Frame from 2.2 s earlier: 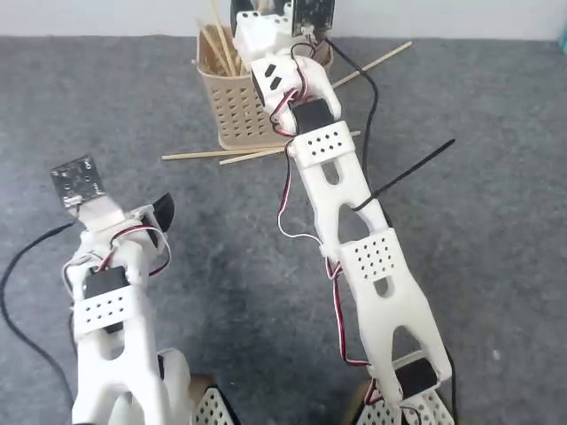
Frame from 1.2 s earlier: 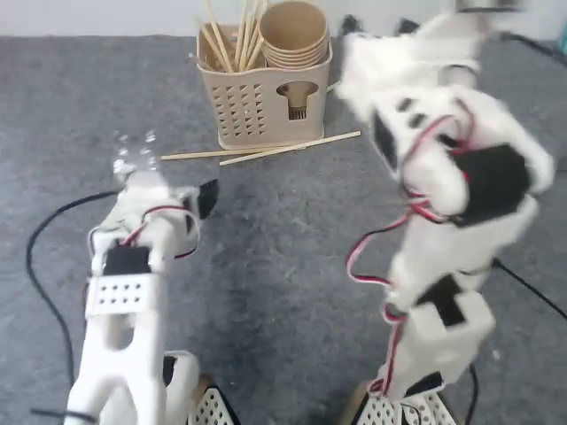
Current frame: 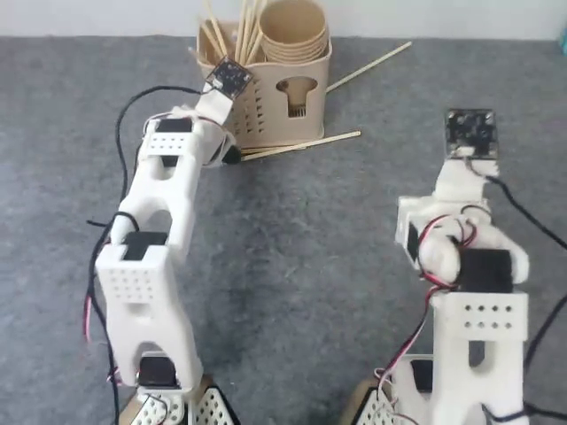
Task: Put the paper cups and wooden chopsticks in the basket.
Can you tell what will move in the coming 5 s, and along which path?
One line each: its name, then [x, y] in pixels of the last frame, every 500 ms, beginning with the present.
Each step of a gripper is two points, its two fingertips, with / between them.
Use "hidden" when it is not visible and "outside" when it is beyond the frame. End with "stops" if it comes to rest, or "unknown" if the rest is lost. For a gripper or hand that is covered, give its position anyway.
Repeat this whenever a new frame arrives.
wooden chopstick: [290, 148] [291, 155] [292, 163] [292, 163] [292, 163] [292, 163] [292, 163] [292, 163] [292, 162] [293, 171] [295, 184]
wooden chopstick: [234, 152] [234, 160] [235, 168] stops
left gripper: [200, 144]/[237, 161] [198, 145]/[235, 163] [197, 145]/[232, 165] [212, 155]/[249, 179] [221, 163]/[257, 190] [216, 174]/[253, 200] [208, 183]/[247, 206] [210, 177]/[248, 194] [222, 168]/[252, 185] [234, 181]/[255, 195] [244, 198]/[256, 210]
right gripper: [415, 204]/[456, 202] [403, 208]/[443, 205] [392, 212]/[431, 209] [384, 220]/[422, 216] [377, 227]/[414, 222] [377, 229]/[414, 224] [376, 230]/[413, 225] [370, 234]/[408, 228] stops

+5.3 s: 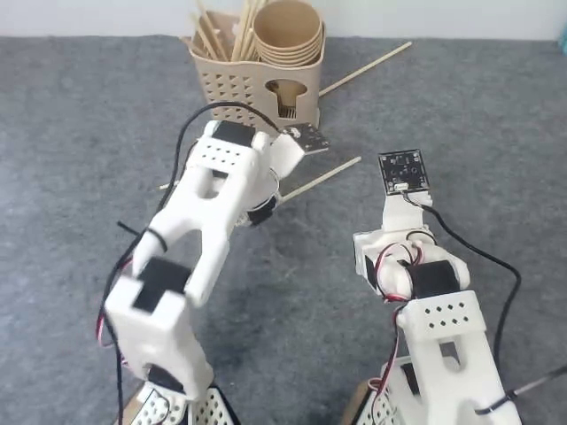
wooden chopstick: [297, 191] [302, 147] [272, 104] [234, 61] [214, 35] [222, 35] [230, 47] stops
left gripper: [251, 209]/[257, 219] [240, 182]/[248, 191] [223, 119]/[232, 123] [206, 47]/[215, 46] [201, 4]/[215, 0] [217, 4]/[241, 0] [204, 4]/[264, 4] [71, 36]/[163, 27] [7, 118]/[52, 81] outside outside
right gripper: [369, 235]/[407, 228] [369, 235]/[407, 228] [369, 235]/[406, 229] [368, 236]/[405, 230] [368, 236]/[405, 230] [368, 236]/[405, 230] [368, 236]/[405, 230] [362, 238]/[399, 230] [318, 235]/[349, 219] [258, 213]/[271, 186] [227, 192]/[230, 164]

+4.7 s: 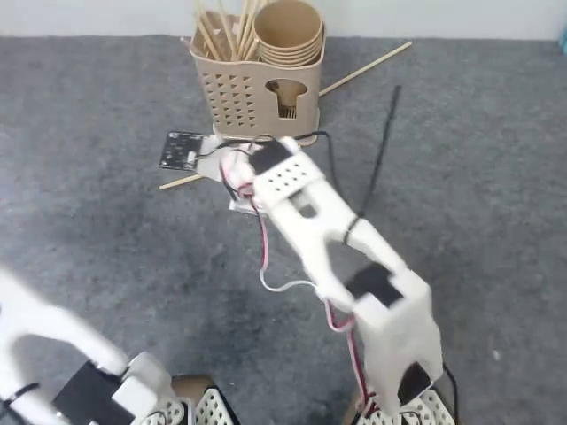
wooden chopstick: [230, 167] [230, 167] [230, 167] [234, 174] [237, 180] [237, 180] [237, 180] [240, 190] hidden hidden hidden
right gripper: [236, 200]/[241, 170] [221, 186]/[223, 159] [222, 184]/[223, 163] [227, 185]/[227, 170] [232, 185]/[230, 176] [230, 188]/[229, 172] [234, 195]/[230, 175] [236, 195]/[234, 188] [236, 153]/[238, 147] [236, 112]/[241, 107] [222, 52]/[230, 47]

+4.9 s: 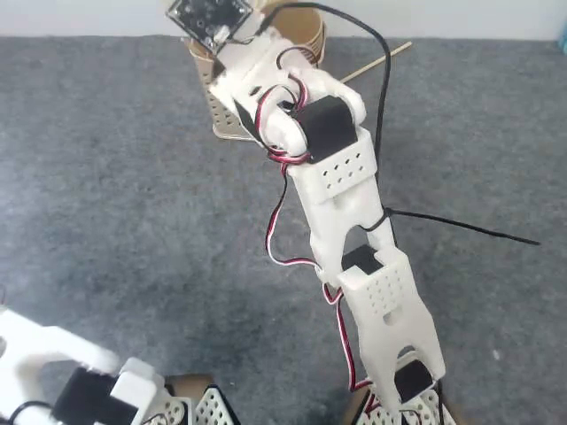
left gripper: outside [0, 323]/[2, 264] [0, 319]/[2, 260] [0, 317]/[3, 259] [0, 270]/[34, 219] [0, 226]/[71, 182] [48, 232]/[128, 205] [103, 245]/[171, 226] [130, 256]/[191, 245] [144, 265]/[201, 261] [147, 270]/[205, 269]
right gripper: [221, 64]/[229, 58] [225, 4]/[233, 0] [229, 0]/[238, 0] [229, 0]/[266, 0] [255, 0]/[299, 0] [373, 49]/[430, 44] [422, 173]/[475, 175] [410, 242]/[452, 245] [403, 275]/[440, 278] [401, 293]/[437, 297] [401, 294]/[436, 298]

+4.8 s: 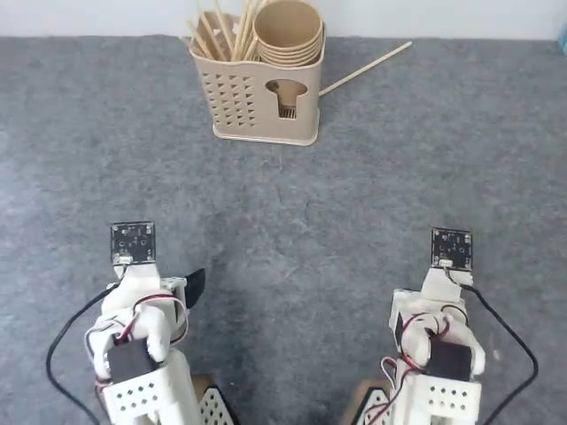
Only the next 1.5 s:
left gripper: [147, 270]/[205, 268] [148, 270]/[206, 269] [148, 270]/[158, 269] [148, 270]/[156, 269]
right gripper: [401, 294]/[437, 298] [401, 294]/[434, 298] [401, 294]/[411, 295] [401, 294]/[409, 295]

